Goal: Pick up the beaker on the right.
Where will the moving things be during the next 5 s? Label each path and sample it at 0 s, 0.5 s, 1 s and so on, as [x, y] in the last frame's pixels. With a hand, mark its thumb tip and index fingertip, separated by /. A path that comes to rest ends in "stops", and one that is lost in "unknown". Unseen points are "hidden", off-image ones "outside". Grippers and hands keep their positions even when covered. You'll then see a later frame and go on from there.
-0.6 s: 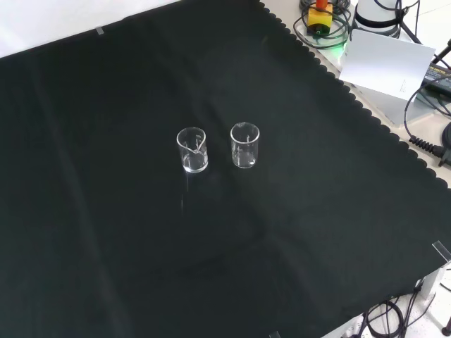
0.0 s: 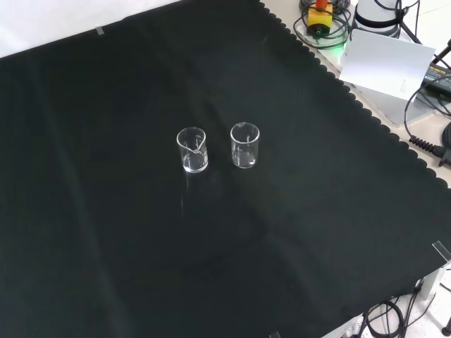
white five-fingered robot hand: outside outside outside [221, 30]/[161, 9] [213, 52]/[151, 36] [205, 74]/[142, 63] [211, 93]/[150, 88] [217, 111]/[159, 113] [219, 124]/[162, 131] [219, 131]/[162, 139] [220, 137]/[164, 147]

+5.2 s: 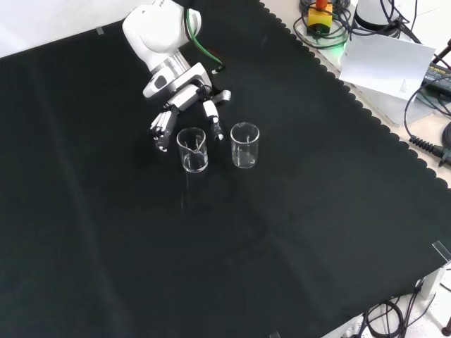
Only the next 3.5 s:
clear glass beaker: [192, 150] [192, 150] [192, 150] [192, 150] [192, 150] [192, 148] [188, 142] [176, 120]
white five-fingered robot hand: [220, 139]/[164, 150] [220, 142]/[166, 155] [221, 145]/[168, 158] [220, 148]/[169, 161] [217, 148]/[170, 160] [214, 148]/[173, 158] [209, 145]/[173, 152] [199, 125]/[159, 127]

